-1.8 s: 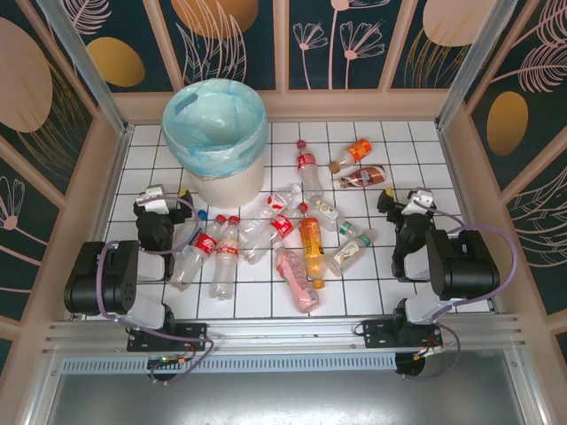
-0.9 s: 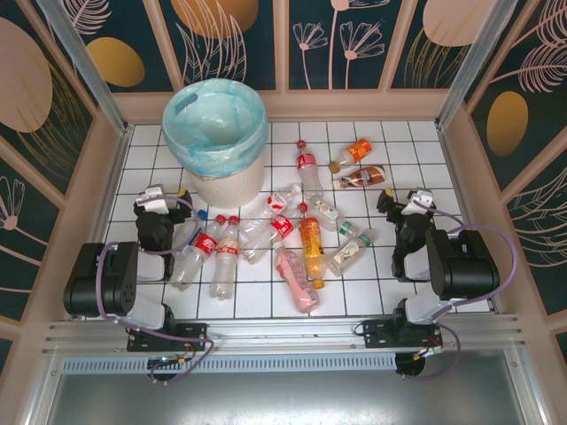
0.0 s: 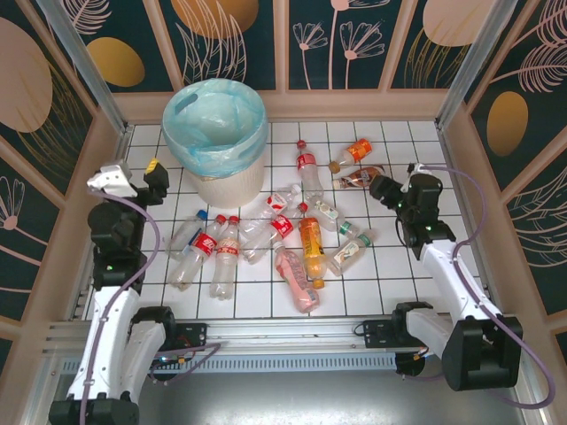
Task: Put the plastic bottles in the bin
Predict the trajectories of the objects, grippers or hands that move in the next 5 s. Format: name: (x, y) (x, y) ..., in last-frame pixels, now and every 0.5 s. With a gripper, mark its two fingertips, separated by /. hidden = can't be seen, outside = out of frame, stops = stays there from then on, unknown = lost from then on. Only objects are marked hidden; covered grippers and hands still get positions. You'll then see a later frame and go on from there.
clear cola bottle with red label: (308, 172) (308, 172) (308, 172) (308, 172) (308, 172) (310, 170) (315, 158) (319, 151) (311, 167) (300, 174) (241, 109)
robot's left gripper: (126, 163)/(153, 159) (140, 140)/(169, 145) (220, 158)/(241, 169) (265, 165)/(285, 174) (273, 148)/(294, 155) (267, 145)/(289, 153) (259, 140)/(287, 149) (257, 105)/(282, 108) (288, 113)/(302, 114) (288, 116)/(296, 117) (249, 76)/(259, 76)
robot's right gripper: (378, 179)/(399, 188) (361, 197)/(377, 205) (340, 202)/(353, 207) (340, 189)/(354, 195) (307, 171)/(327, 173) (302, 175)/(321, 175) (306, 172)/(320, 172) (315, 160)/(327, 157) (304, 179)/(313, 172) (296, 187)/(304, 178) (306, 168)/(328, 156)

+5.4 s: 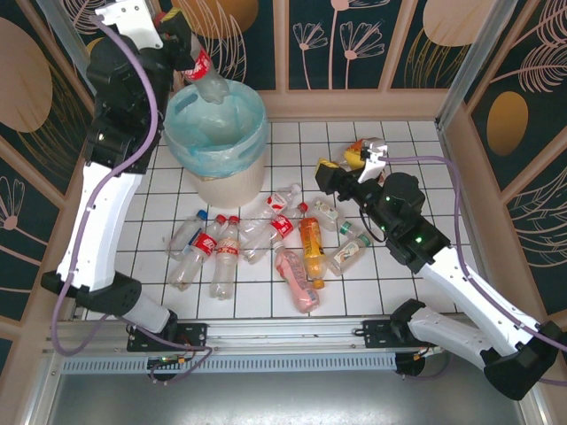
clear cola bottle with red label: (197, 62) (217, 102) (224, 116) (229, 128) (234, 141) (234, 143) stops
robot's left gripper: (158, 14)/(172, 12) (203, 64)/(213, 63) (209, 80)/(224, 79) (202, 62)/(223, 61) (206, 65)/(229, 69) (211, 145)/(230, 150) (167, 196)/(191, 189) (134, 212)/(160, 203) (135, 219)/(161, 210) stops
robot's right gripper: (320, 160)/(345, 154) (320, 163)/(343, 160) (320, 169)/(342, 166) (315, 170)/(338, 168) (300, 161)/(323, 159) (277, 185)/(295, 184) (228, 252)/(248, 248) (207, 275)/(231, 271) (205, 280)/(230, 277) (208, 279)/(229, 278) (212, 285)/(230, 283)

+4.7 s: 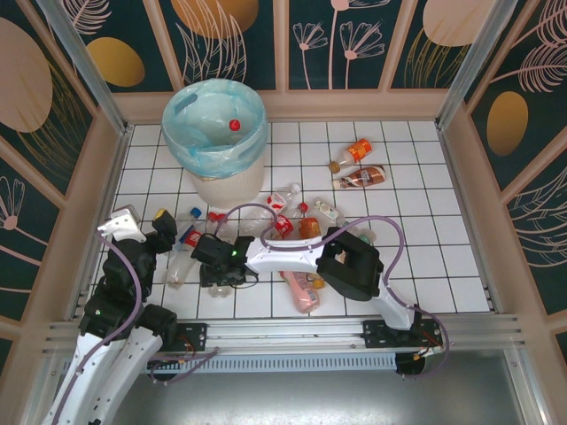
clear bottle with red and gold label: (221, 256) (226, 260) (230, 257) (243, 245) (257, 236) (261, 233) (260, 233) (258, 235) (255, 237) (245, 184) (219, 109)
clear bottle with red barcode label: (190, 251) (196, 254) (202, 256) stops
robot's left gripper: (135, 219)/(161, 210) (143, 217)/(169, 209) (161, 196)/(187, 191) (187, 170)/(210, 171) (224, 179)/(239, 186) (236, 186)/(247, 194) (240, 182)/(250, 192) (241, 181)/(249, 189) (245, 186)/(250, 190) (239, 147)/(242, 149) (159, 29)/(168, 27)
robot's right gripper: (209, 280)/(228, 278) (217, 286)/(234, 283) (222, 285)/(238, 280) (236, 282)/(249, 273) (253, 272)/(264, 262) (254, 271)/(264, 259) (255, 269)/(266, 256) (249, 278)/(259, 265) (249, 277)/(259, 265) (236, 252)/(262, 228) (250, 181)/(287, 159)

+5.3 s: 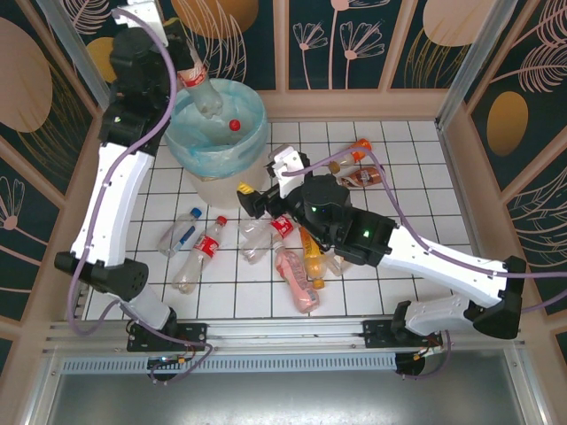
clear bottle with red and gold label: (194, 78) (206, 113) (209, 133) (208, 137) (207, 138) (206, 138) (206, 138) hidden (206, 138) stops
robot's left gripper: (157, 23)/(167, 22) (185, 70)/(193, 69) (193, 96)/(200, 96) (191, 94)/(206, 94) (189, 89)/(210, 88) (177, 60)/(208, 61) (216, 54)/(243, 63) (283, 91)/(305, 105) (282, 163)/(300, 175) (247, 175)/(270, 182) (236, 176)/(260, 183)
robot's right gripper: (243, 183)/(279, 158) (239, 164)/(269, 152) (239, 170)/(265, 164) (241, 170)/(267, 164) (241, 171)/(268, 165) (248, 171)/(275, 165) (302, 146)/(330, 149) (330, 172)/(353, 175) (298, 243)/(317, 240) (285, 282)/(304, 277) (287, 289)/(310, 283)

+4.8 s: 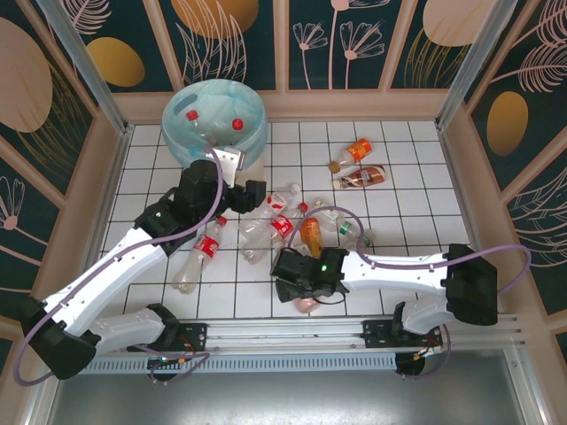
pink bottle: (296, 278) (292, 281) (289, 284) (285, 291) (286, 245) (288, 227) (285, 220) (261, 171) (205, 81) (207, 114) (210, 135)
robot's left gripper: (238, 175)/(262, 182) (235, 180)/(259, 186) (234, 180)/(258, 187) (234, 163)/(258, 170) (251, 157)/(273, 161) (278, 164)/(292, 168) (288, 170)/(292, 172) (253, 119)/(261, 120) (165, 25)/(178, 23) (182, 73)/(192, 72) (198, 96)/(208, 96)
robot's right gripper: (285, 289)/(308, 283) (286, 291)/(310, 285) (284, 293)/(303, 288) (280, 308)/(296, 301) (278, 259)/(292, 254) (282, 245)/(295, 238) (280, 244)/(294, 236) (260, 219)/(290, 205) (230, 207)/(262, 189) (229, 204)/(261, 186) (233, 202)/(265, 186)

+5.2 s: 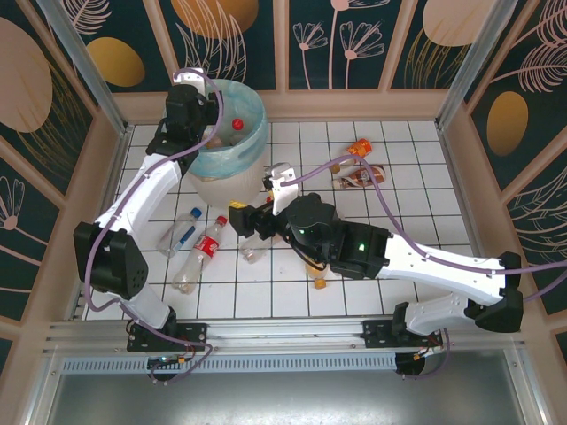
pink bottle: (213, 141) (218, 152) (218, 152) (218, 152) (218, 152) (218, 152) (218, 152) (220, 152) (220, 152) hidden hidden
clear bottle with red barcode label: (200, 255) (200, 255) (200, 255) (200, 255) (200, 255) (200, 255) (206, 258) (218, 266) (244, 254) (268, 229) (281, 212)
robot's left gripper: (192, 93)/(213, 93) (187, 86)/(208, 85) (198, 89)/(219, 92) (243, 171)/(258, 180) (164, 187)/(188, 183) (114, 192)/(140, 183) (110, 195)/(135, 186) (122, 183)/(148, 177) (182, 142)/(206, 145) (259, 140)/(273, 147) (277, 149)/(283, 154)
robot's right gripper: (233, 202)/(265, 186) (236, 203)/(267, 188) (291, 210)/(320, 210) (293, 236)/(316, 236) (218, 257)/(242, 255) (187, 256)/(215, 256) (194, 263)/(220, 263) (211, 272)/(227, 272) (232, 271)/(246, 265) (270, 227)/(281, 218) (269, 226)/(280, 216)

